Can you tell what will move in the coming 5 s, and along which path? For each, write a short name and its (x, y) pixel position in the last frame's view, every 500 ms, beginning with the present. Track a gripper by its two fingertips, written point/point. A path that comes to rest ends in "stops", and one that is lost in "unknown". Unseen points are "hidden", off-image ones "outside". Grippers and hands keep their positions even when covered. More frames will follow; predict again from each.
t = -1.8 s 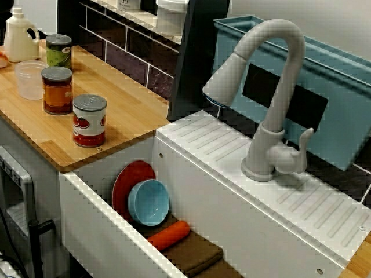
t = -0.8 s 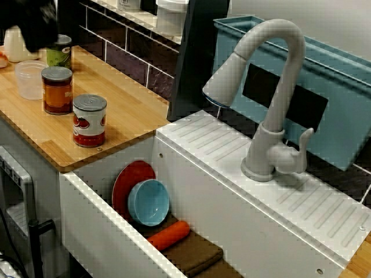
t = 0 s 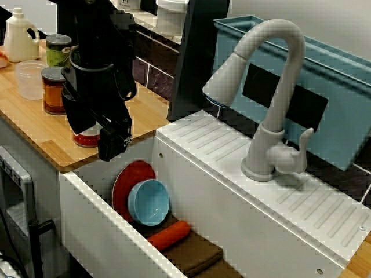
black robot gripper: (78, 132)/(107, 160) (89, 128)/(113, 147) (91, 128)/(114, 145) (94, 128)/(116, 143) (98, 139)/(116, 152) (101, 151)/(117, 162) (105, 164)/(117, 173) (106, 151)/(114, 157) (104, 120)/(110, 123) (108, 129)/(114, 132) (109, 130)/(116, 133)

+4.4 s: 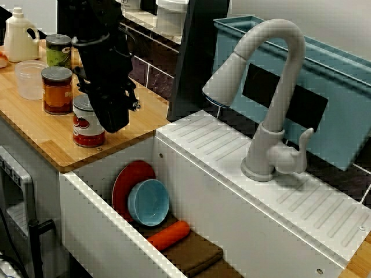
black robot gripper: (108, 129)/(114, 131) (109, 129)/(115, 132) (110, 130)/(117, 133) (111, 121)/(117, 124) (106, 115)/(111, 118) (105, 114)/(112, 118) (96, 107)/(114, 116) (88, 107)/(117, 122) (89, 117)/(120, 134) (90, 128)/(122, 146) (97, 116)/(115, 125)

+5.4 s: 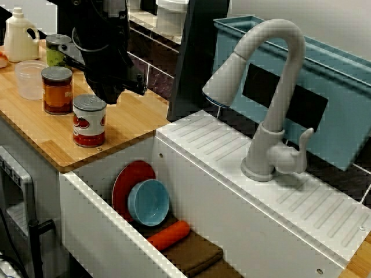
black robot gripper: (107, 103)/(113, 104) (103, 103)/(113, 106) (72, 70)/(104, 79) (61, 64)/(99, 78) (64, 73)/(102, 89) (67, 83)/(104, 100) (65, 94)/(102, 112) (74, 111)/(110, 129) (90, 134)/(124, 151) (105, 146)/(137, 162) (111, 147)/(144, 162)

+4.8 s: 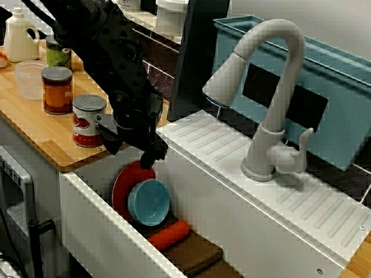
red and white tomato can: (89, 121) (89, 120) (90, 117) (85, 110) (82, 107) (80, 106) (74, 104) stops
black robot gripper: (113, 153)/(145, 169) (113, 140)/(141, 152) (128, 138)/(134, 141) (124, 137)/(130, 140) (113, 121)/(119, 124) (102, 107)/(108, 110) (95, 94)/(101, 96) (88, 78)/(96, 81) (75, 63)/(92, 72) (61, 52)/(88, 65) (47, 51)/(79, 63)

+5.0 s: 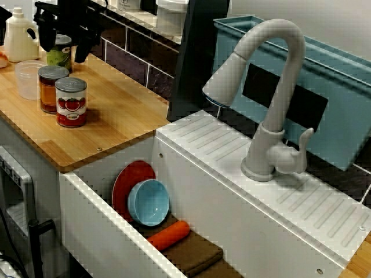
clear plastic cup: (31, 80) (31, 80) (31, 80) (31, 80) (31, 80) (30, 80) (29, 81) (29, 76) (38, 66) (48, 55) (54, 41)
black robot gripper: (47, 51)/(79, 63) (34, 47)/(70, 53) (25, 53)/(62, 55) (22, 63)/(59, 63) (26, 72)/(61, 70) (25, 76)/(60, 73) (30, 76)/(56, 75) (37, 71)/(52, 70) (48, 65)/(57, 66) (58, 58)/(66, 59) (63, 45)/(70, 48)

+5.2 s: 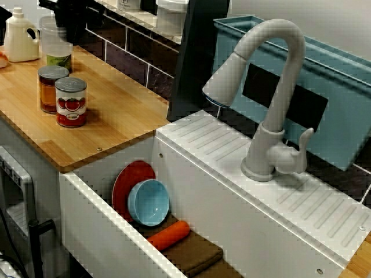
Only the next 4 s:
clear plastic cup: (56, 36) (49, 26) (49, 33) (52, 52) (61, 67) (66, 68) (70, 69) (71, 65) (73, 63)
black robot gripper: (66, 41)/(71, 43) (57, 31)/(63, 33) (57, 38)/(62, 41) (57, 58)/(62, 60) (66, 72)/(71, 75) (71, 75)/(76, 77) (74, 77)/(79, 79) (74, 73)/(79, 76) (76, 70)/(81, 73)

